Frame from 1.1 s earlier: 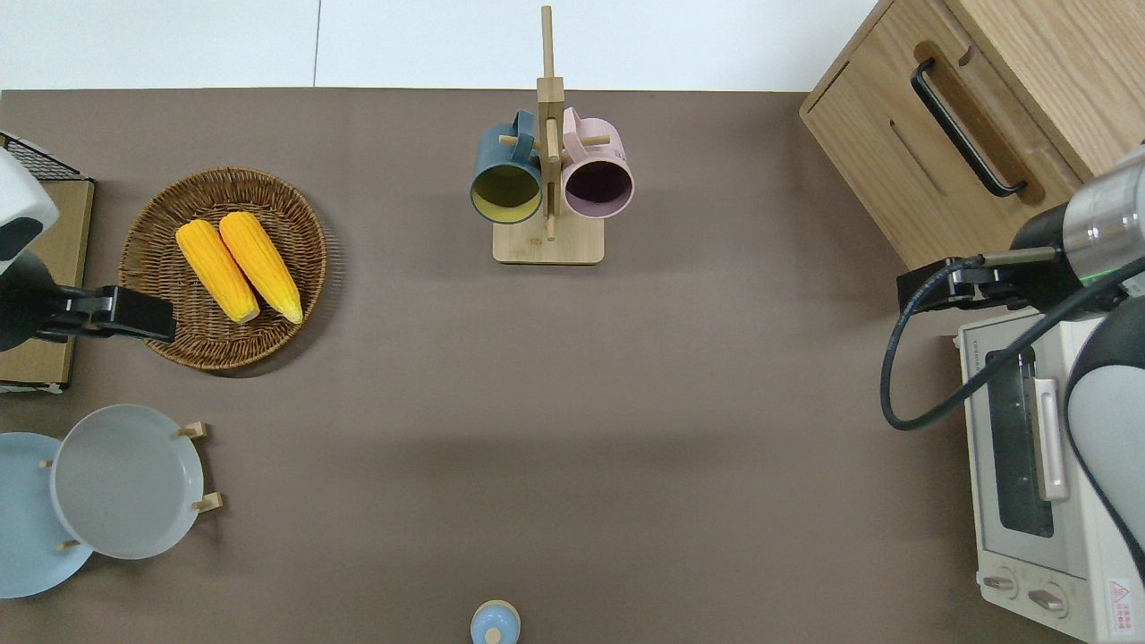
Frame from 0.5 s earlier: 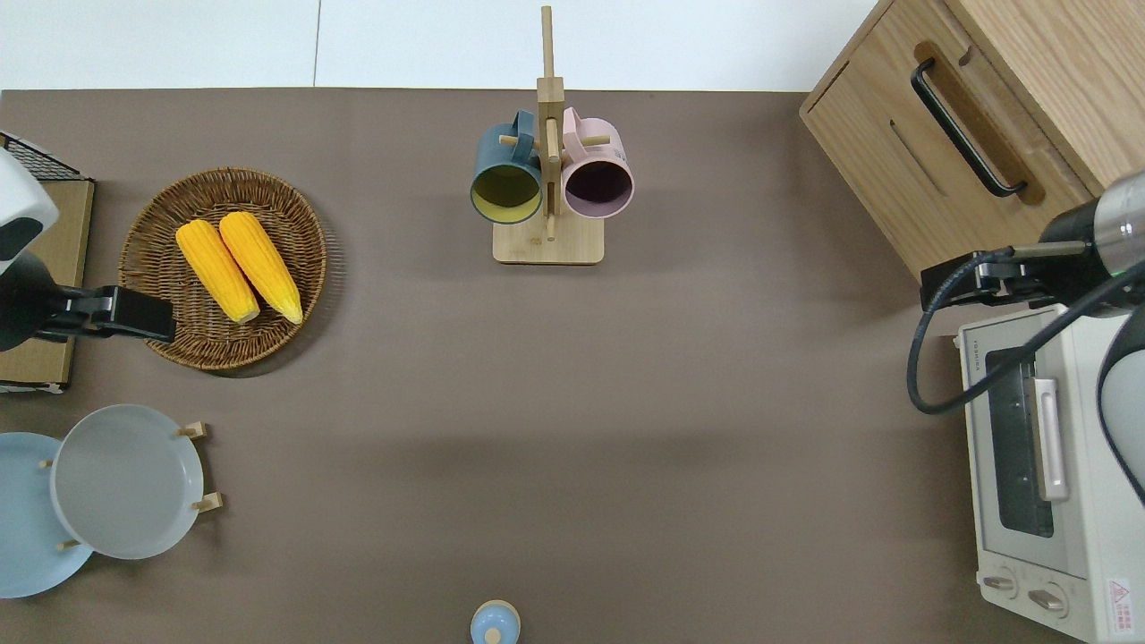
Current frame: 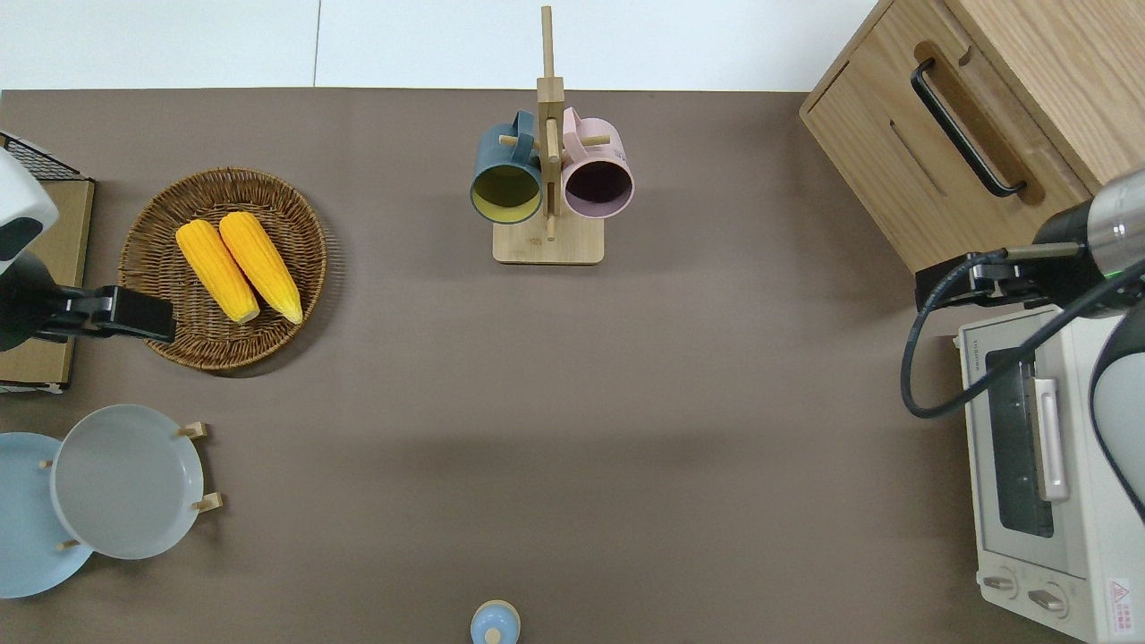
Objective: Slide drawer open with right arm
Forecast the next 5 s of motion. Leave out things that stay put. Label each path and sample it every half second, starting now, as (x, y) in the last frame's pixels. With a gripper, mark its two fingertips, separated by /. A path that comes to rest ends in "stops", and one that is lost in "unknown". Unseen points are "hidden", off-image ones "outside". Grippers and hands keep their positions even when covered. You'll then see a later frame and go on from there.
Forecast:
wooden drawer with black handle: (1073, 70) (1073, 70) (1073, 70) (1073, 70) (1073, 70) (1073, 70) (1073, 70) (1073, 70) (1073, 70) (1073, 70) (1002, 113)
right gripper: (916, 277)/(920, 301) (929, 299)/(933, 321) (962, 265)/(956, 278) (944, 172)/(936, 185) (955, 141)/(944, 153) (974, 126)/(961, 139) (979, 115)/(966, 131) (984, 104)/(969, 124) (970, 116)/(963, 125) (968, 118)/(962, 125) (889, 162)/(884, 169)

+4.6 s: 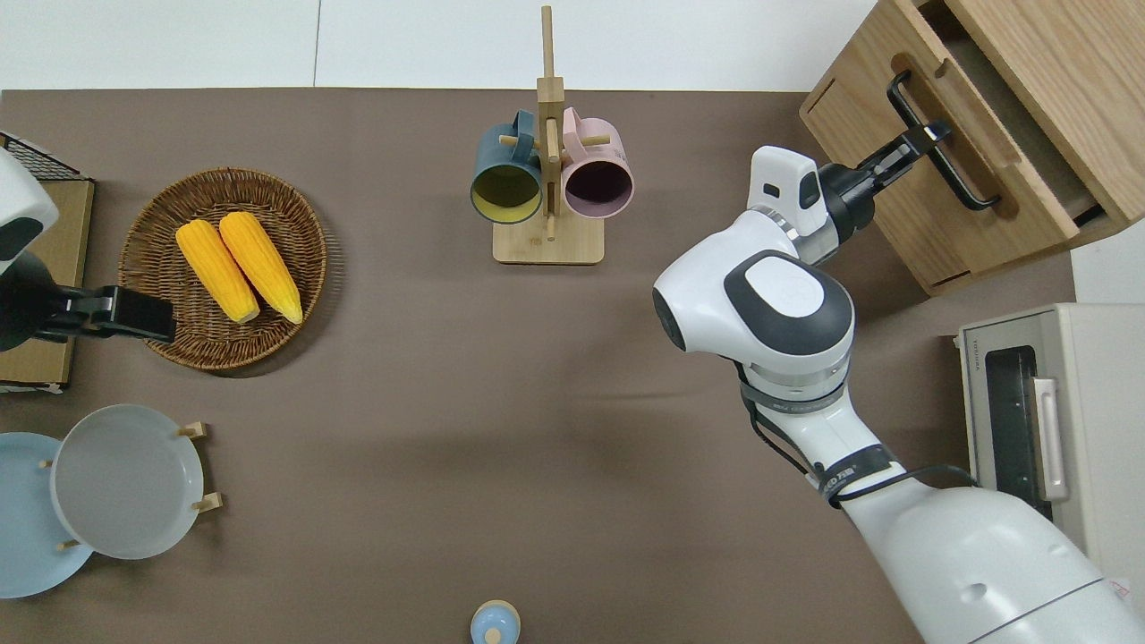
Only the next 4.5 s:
wooden drawer with black handle: (1052, 82) (989, 121) (926, 159) (884, 184) stops
right gripper: (943, 131)/(937, 138) (876, 169)/(871, 177) (809, 208)/(805, 216) (764, 234)/(760, 241) (766, 232)/(762, 241) (765, 236)/(760, 249) (761, 255)/(756, 270) (758, 279)/(752, 297) (890, 310)/(883, 327) (940, 320)/(934, 338)

